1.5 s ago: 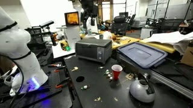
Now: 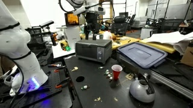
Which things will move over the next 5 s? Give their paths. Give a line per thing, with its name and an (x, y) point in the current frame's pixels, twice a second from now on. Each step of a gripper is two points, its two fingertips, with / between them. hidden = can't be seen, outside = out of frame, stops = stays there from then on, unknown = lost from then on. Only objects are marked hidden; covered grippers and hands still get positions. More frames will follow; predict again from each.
green and white wrapped candy: (85, 87) (85, 87) (85, 87) (85, 87) (85, 87) (85, 87) (85, 88) (85, 86) (88, 76) (95, 59) (101, 56)
gripper: (94, 40)/(87, 40) (90, 50)/(85, 48) (91, 62)/(86, 59) (90, 74)/(87, 69) (89, 86)/(86, 79) (88, 90)/(86, 83) (87, 90)/(85, 85) (87, 87)/(86, 85) (90, 77)/(89, 75) (96, 60)/(94, 60) (103, 54)/(102, 54)

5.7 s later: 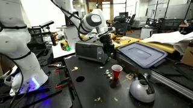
green and white wrapped candy: (110, 57) (112, 61) (115, 65) (117, 69) stops
gripper: (112, 57)/(110, 57) (117, 63)/(115, 63) (120, 65)/(117, 65) (122, 62)/(114, 62) (109, 57)/(102, 55) (98, 59)/(93, 56) (99, 64)/(94, 60) (100, 69)/(96, 65) (101, 70)/(97, 65) (102, 71)/(99, 65) (103, 72)/(100, 66)

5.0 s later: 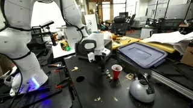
gripper: (103, 72)/(100, 66) (105, 72)/(102, 67) (107, 71)/(105, 67) (103, 70)/(101, 67) (102, 72)/(102, 67) (102, 73)/(103, 68) (103, 72)/(104, 66) (103, 74)/(104, 68) (104, 77)/(105, 71) (104, 77)/(104, 71) (104, 77)/(103, 71)

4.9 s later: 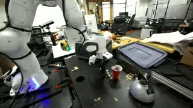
gripper: (104, 77)/(103, 71) (104, 75)/(103, 69) (103, 72)/(101, 67) (101, 73)/(100, 67) (102, 74)/(100, 68) (103, 76)/(102, 71) (100, 78)/(100, 73) (99, 78)/(99, 72) (100, 76)/(99, 70) (100, 74)/(99, 69) (100, 72)/(98, 67)

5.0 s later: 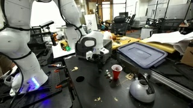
gripper: (100, 72)/(98, 67) (100, 73)/(98, 67) (100, 73)/(98, 68) (99, 73)/(98, 71) (99, 72)/(99, 72) (96, 71)/(95, 70) (97, 65)/(92, 62) (101, 68)/(93, 66) (102, 70)/(93, 68) (102, 70)/(93, 68) (103, 69)/(94, 68)

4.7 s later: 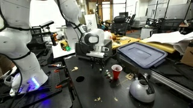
gripper: (102, 70)/(93, 68) (102, 69)/(94, 68) (104, 70)/(95, 69) (105, 70)/(96, 70) (105, 71)/(100, 70) (104, 70)/(101, 70) (103, 66)/(100, 66) (103, 66)/(96, 65) (103, 69)/(94, 68) (105, 69)/(96, 68) (107, 71)/(99, 70)

